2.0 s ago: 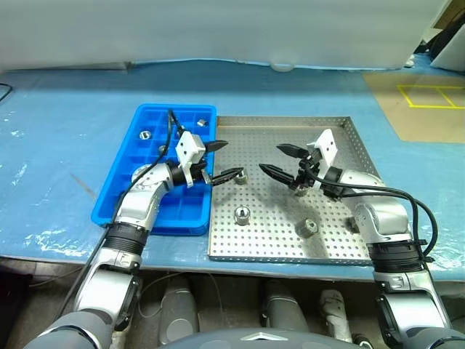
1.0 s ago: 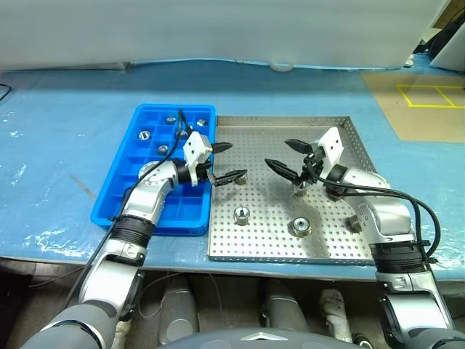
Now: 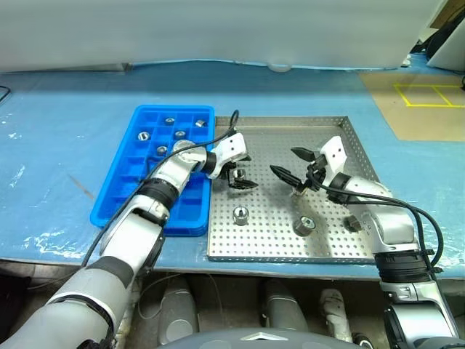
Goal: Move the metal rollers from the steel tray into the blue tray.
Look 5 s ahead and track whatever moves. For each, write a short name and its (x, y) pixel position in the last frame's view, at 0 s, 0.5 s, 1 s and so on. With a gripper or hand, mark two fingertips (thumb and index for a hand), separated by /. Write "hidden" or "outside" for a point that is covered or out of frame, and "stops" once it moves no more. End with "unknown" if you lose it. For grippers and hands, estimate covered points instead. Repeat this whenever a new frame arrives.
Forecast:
metal roller: (239, 176) (236, 175) (228, 137) hidden hidden hidden (143, 161) (128, 169) (124, 173) (128, 170) (152, 152)
metal roller: (240, 215) (238, 215) (239, 217) (247, 217) (248, 217) (250, 217) (248, 217) (238, 217) (233, 214) (234, 142) hidden
metal roller: (299, 188) (295, 187) (296, 188) (306, 192) (308, 193) (310, 193) (310, 193) (295, 187) (291, 186) (296, 188) (313, 197)
metal roller: (304, 226) (299, 224) (298, 227) (307, 231) (309, 232) (311, 233) (310, 232) (297, 225) (292, 224) (297, 227) (315, 236)
metal roller: hidden hidden hidden hidden hidden hidden (345, 200) (332, 190) (327, 188) (331, 191) hidden
blue compartment tray: (159, 169) (156, 171) (155, 171) (167, 167) (169, 167) (171, 166) (170, 167) (155, 172) (150, 175) (155, 173) (178, 165)
left gripper: (251, 159)/(258, 185) (248, 168)/(249, 181) (237, 124)/(245, 136) (155, 122)/(171, 128) (132, 145)/(149, 146) (137, 136)/(164, 138) (219, 124)/(240, 145) (250, 182)/(247, 213) (246, 212)/(239, 229) (242, 129)/(251, 141) (142, 144)/(161, 148)
right gripper: (291, 149)/(270, 166) (292, 151)/(271, 168) (276, 148)/(257, 167) (257, 147)/(241, 167) (250, 147)/(235, 169) (251, 149)/(236, 171) (286, 148)/(268, 169) (323, 158)/(301, 176) (320, 156)/(297, 173) (286, 145)/(268, 164) (243, 144)/(231, 166)

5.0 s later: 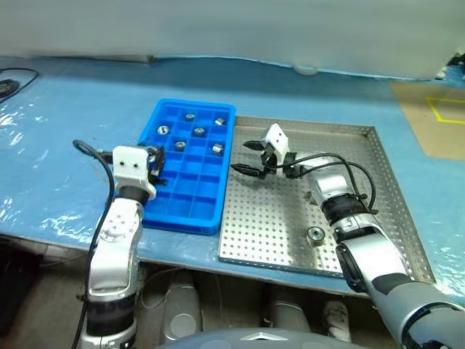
metal roller: (152, 152) (156, 154) (157, 151) (157, 149) (139, 155) (123, 162) (123, 162) hidden (207, 119) (252, 149) (264, 169)
metal roller: hidden hidden hidden hidden (116, 194) (101, 204) (102, 203) stops
metal roller: (313, 197) hidden hidden (327, 201) (312, 193) (298, 187) stops
metal roller: (315, 236) (321, 239) (323, 240) (325, 241) (311, 232) (299, 225) stops
blue compartment tray: (178, 165) (182, 163) (183, 163) (183, 162) (165, 166) (148, 171) (149, 171) stops
left gripper: (142, 144)/(161, 148) (132, 152)/(156, 154) (126, 151)/(155, 152) (140, 139)/(171, 142) (225, 137)/(243, 154) (235, 139)/(253, 158) (242, 149)/(259, 170) (244, 156)/(261, 179) (244, 154)/(260, 177) (248, 153)/(261, 175) (252, 152)/(264, 175)
right gripper: (243, 144)/(231, 166) (243, 141)/(232, 162) (247, 137)/(235, 157) (256, 134)/(243, 153) (310, 156)/(293, 173) (300, 176)/(284, 193) (302, 174)/(286, 190) (301, 176)/(285, 192) (301, 175)/(286, 191) (298, 169)/(281, 186) (294, 163)/(276, 180)
human hand: outside outside outside outside outside (188, 80)/(175, 87) (126, 166)/(119, 159) (124, 169)/(118, 159) (211, 121)/(204, 113) (325, 166)/(317, 154) (423, 201)/(417, 186)

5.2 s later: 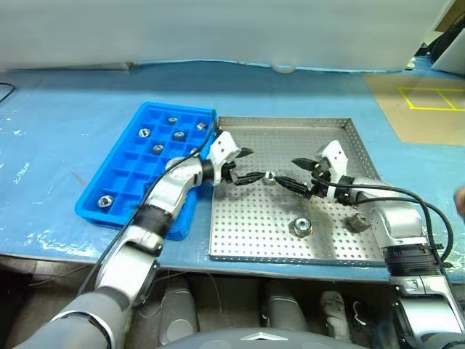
metal roller: (270, 177) (266, 177) (251, 152) (215, 111) hidden hidden (141, 157) (128, 163) (120, 167) stops
metal roller: (105, 201) (100, 207) (101, 207) (101, 207) hidden hidden (113, 198) (100, 208) (93, 214) stops
metal roller: (302, 188) (297, 187) (298, 188) (301, 190) (310, 194) (316, 196) (310, 193) (300, 187) (293, 185) stops
metal roller: (302, 227) (299, 226) (300, 227) (303, 228) (311, 232) (316, 234) (311, 231) (301, 226) (295, 223) stops
metal roller: hidden hidden hidden hidden hidden hidden (347, 198) (336, 191) (331, 187) stops
blue compartment tray: (153, 169) (147, 173) (148, 172) (150, 172) (161, 168) (169, 165) (162, 167) (149, 172) (141, 174) stops
left gripper: (254, 151)/(265, 174) (268, 164)/(277, 183) (248, 149)/(258, 158) (201, 114)/(218, 118) (164, 130)/(187, 134) (155, 144)/(179, 151) (251, 153)/(267, 174) (272, 165)/(286, 188) (283, 175)/(293, 194) (293, 173)/(300, 186) (297, 168)/(304, 181)
right gripper: (292, 161)/(275, 177) (306, 163)/(285, 179) (299, 160)/(280, 176) (277, 155)/(262, 172) (265, 157)/(252, 176) (264, 158)/(251, 177) (303, 158)/(286, 174) (327, 163)/(306, 177) (341, 169)/(317, 182) (333, 169)/(309, 183) (329, 168)/(306, 182)

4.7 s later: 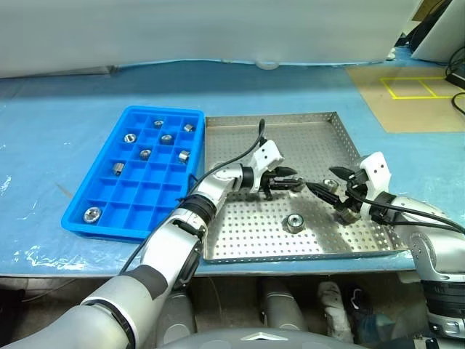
metal roller: (118, 169) (118, 169) (118, 169) (118, 169) (118, 169) (119, 169) (121, 168) (118, 170) (110, 174) (99, 180) (77, 193)
metal roller: (92, 215) (92, 215) (92, 215) (92, 215) (92, 215) (93, 215) (94, 214) (92, 216) (85, 223) (75, 231) (56, 249)
metal roller: (296, 185) (295, 185) (297, 184) (298, 182) (289, 181) (278, 180) (275, 181) (273, 181) (267, 180) (258, 181) (242, 179)
metal roller: (295, 223) (295, 223) (295, 223) (295, 223) (296, 223) (296, 223) (298, 225) (296, 224) (291, 221) (283, 219) (269, 214)
metal roller: (330, 187) (330, 187) (329, 187) (329, 187) (330, 187) (331, 188) (332, 188) (330, 187) (323, 184) (314, 180) (295, 174)
blue compartment tray: (139, 175) (139, 175) (139, 175) (139, 175) (140, 175) (141, 175) (142, 174) (140, 175) (132, 178) (122, 184) (101, 195)
left gripper: (297, 172)/(302, 182) (297, 166)/(306, 180) (289, 174)/(297, 188) (291, 167)/(298, 182) (298, 153)/(306, 168) (305, 138)/(315, 153) (308, 113)/(323, 128) (295, 148)/(306, 163) (293, 155)/(303, 170) (292, 157)/(302, 172) (292, 143)/(303, 157)
right gripper: (329, 169)/(306, 183) (329, 168)/(306, 182) (342, 162)/(316, 174) (349, 152)/(322, 164) (350, 147)/(323, 158) (349, 142)/(323, 153) (344, 141)/(318, 152) (356, 148)/(327, 159) (372, 157)/(340, 166) (378, 163)/(345, 171) (368, 166)/(336, 173)
human hand: outside outside outside (419, 120)/(404, 121) (360, 149)/(346, 144) (286, 185)/(274, 173) (314, 159)/(305, 153) outside outside outside outside

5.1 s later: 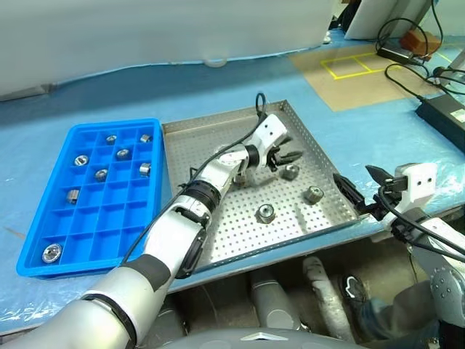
metal roller: (73, 196) (85, 188) (92, 185) (94, 182) (134, 163) (146, 156) (145, 157) (140, 159) (128, 164) (140, 159) (139, 160)
metal roller: (52, 253) (62, 243) (68, 238) (70, 236) (105, 208) (116, 198) (116, 198) (112, 201) (101, 208) (111, 201) (110, 202)
metal roller: (239, 178) (248, 177) (251, 177) (254, 168) (185, 131) (159, 169) hidden hidden (135, 186) hidden hidden
metal roller: (266, 213) (274, 216) (278, 217) (279, 217) (307, 231) (315, 233) (314, 233) (311, 232) (302, 225) (308, 227) (306, 226)
metal roller: (291, 172) (301, 176) (306, 177) (307, 178) (340, 198) hidden hidden (347, 200) (336, 191) hidden hidden
blue compartment tray: (97, 197) (108, 191) (115, 188) (117, 186) (155, 172) (166, 167) (166, 167) (162, 169) (150, 172) (161, 169) (159, 169)
left gripper: (292, 139)/(303, 153) (253, 147)/(264, 159) (256, 167)/(264, 178) (259, 161)/(267, 170) (178, 122)/(193, 127) (147, 163)/(166, 166) (155, 157)/(179, 164) (213, 134)/(231, 150) (237, 137)/(254, 156) (204, 125)/(222, 140) (208, 123)/(225, 137)
right gripper: (365, 167)/(333, 174) (346, 161)/(317, 171) (347, 169)/(318, 177) (330, 151)/(304, 162) (274, 136)/(256, 151) (258, 141)/(243, 158) (266, 147)/(251, 164) (292, 171)/(279, 191) (307, 212)/(298, 231) (292, 180)/(286, 191) (302, 200)/(293, 222)

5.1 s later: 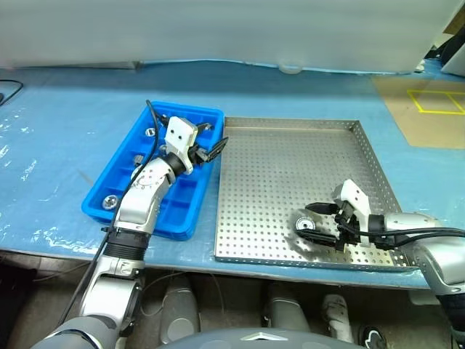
metal roller: (138, 160) hidden (155, 152) (159, 150) (166, 147) (162, 149) (133, 161) (129, 163) (145, 156) (162, 150) (174, 145)
metal roller: (110, 202) hidden (126, 190) hidden hidden hidden (106, 203) (101, 207) (117, 196) (132, 186) (145, 180)
metal roller: hidden hidden (159, 174) (163, 172) (170, 169) (166, 171) (139, 182) (134, 185) (150, 178) (165, 171) (177, 167)
metal roller: (305, 226) (281, 176) (230, 143) (205, 147) (205, 154) (200, 159) hidden hidden hidden (199, 162) (204, 161)
metal roller: hidden (345, 196) (356, 202) (369, 209) (377, 213) hidden (341, 193) (336, 190) (274, 185) (212, 179) (183, 178)
blue compartment tray: (158, 169) (158, 170) (171, 166) (183, 162) (190, 160) (184, 162) (154, 170) (149, 172) (167, 167) (185, 163) (197, 159)
left gripper: (210, 124)/(227, 137) (181, 117)/(204, 128) (134, 127)/(162, 134) (124, 134)/(153, 141) (142, 132)/(169, 141) (176, 125)/(200, 137) (215, 126)/(235, 139) (219, 131)/(239, 144) (165, 137)/(190, 144) (110, 143)/(142, 144) (86, 147)/(121, 146)
right gripper: (305, 207)/(296, 232) (273, 166)/(266, 182) (224, 137)/(217, 149) (208, 132)/(200, 145) (219, 123)/(208, 136) (262, 125)/(248, 136) (331, 150)/(311, 156) (337, 184)/(323, 188) (274, 178)/(264, 187) (210, 172)/(204, 185) (180, 171)/(177, 188)

